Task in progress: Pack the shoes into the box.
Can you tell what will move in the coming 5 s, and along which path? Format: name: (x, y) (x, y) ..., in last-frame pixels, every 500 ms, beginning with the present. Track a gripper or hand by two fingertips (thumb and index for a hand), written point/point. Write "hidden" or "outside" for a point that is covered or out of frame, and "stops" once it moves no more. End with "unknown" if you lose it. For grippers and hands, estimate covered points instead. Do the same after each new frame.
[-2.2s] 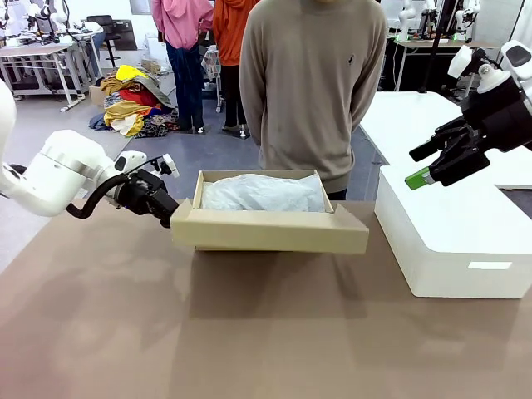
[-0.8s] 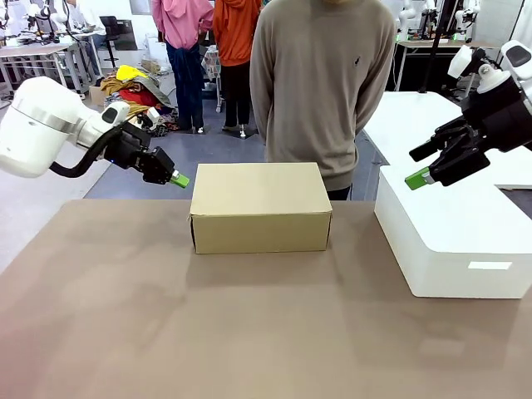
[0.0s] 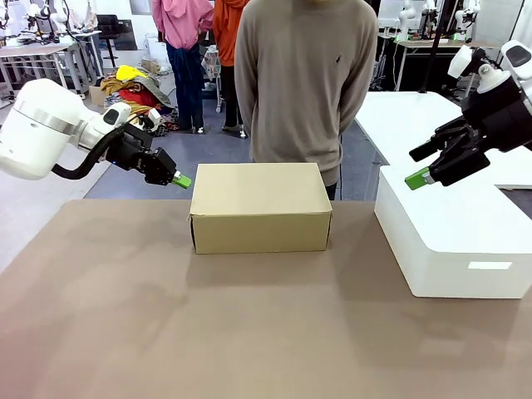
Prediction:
robot's left gripper: (190, 185)/(190, 185) (190, 185)/(190, 185) (169, 192)/(169, 192) (134, 194)/(131, 190) (116, 208)/(116, 192) (113, 213)/(113, 195) stops
robot's right gripper: (411, 160)/(407, 183) (411, 160)/(407, 183) (411, 160)/(407, 183) (411, 160)/(407, 183) (411, 160)/(406, 183) (388, 161)/(385, 174) (353, 136)/(351, 138) (329, 136)/(329, 136) (331, 132)/(331, 133) (322, 140)/(321, 140) (301, 148)/(301, 148)

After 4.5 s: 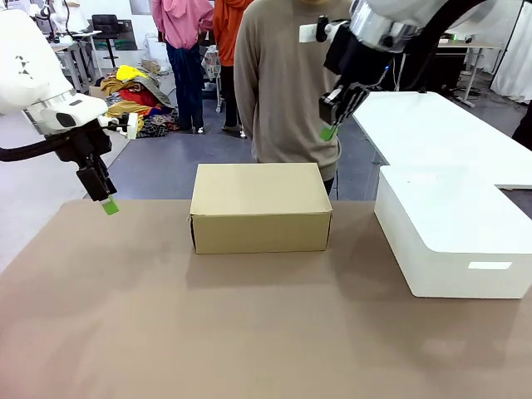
robot's right gripper: (322, 140)/(321, 140) (301, 148)/(301, 148) (275, 143)/(275, 143) (268, 157)/(267, 157) (267, 159)/(267, 159) (268, 169)/(268, 169) (265, 180)/(265, 180) (264, 181)/(264, 181) (266, 151)/(266, 151) (268, 154)/(268, 154) (279, 150)/(276, 150)

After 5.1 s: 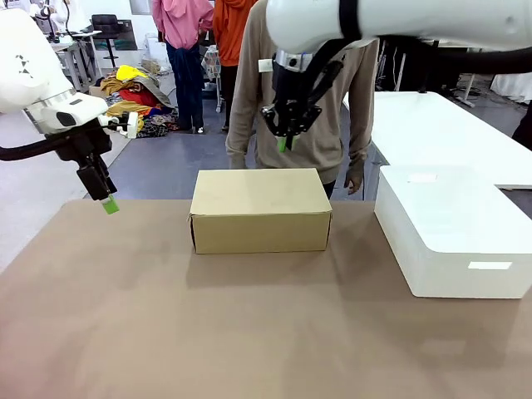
cardboard shoe box: (261, 211) (261, 211) (261, 211) (261, 211) (265, 195) (308, 132) (386, 101) (411, 126) (431, 145) stops
hand on the left: outside (234, 180)/(227, 187) (224, 149)/(216, 152) (203, 180)/(193, 204) (203, 169)/(198, 198) (249, 103)/(252, 141) (352, 78)/(362, 106) (404, 112)/(413, 137) (445, 140)/(453, 162) (343, 173)/(342, 190) (269, 191)/(262, 198)
hand on the right: (345, 187)/(349, 195) (343, 196)/(351, 201) (333, 150)/(338, 156) (324, 179)/(331, 199) (327, 167)/(334, 192) (347, 106)/(355, 138) outside outside outside outside outside
robot's right gripper: (287, 149)/(281, 150) (335, 164)/(311, 169) (370, 191)/(334, 201) (372, 208)/(336, 218) stops

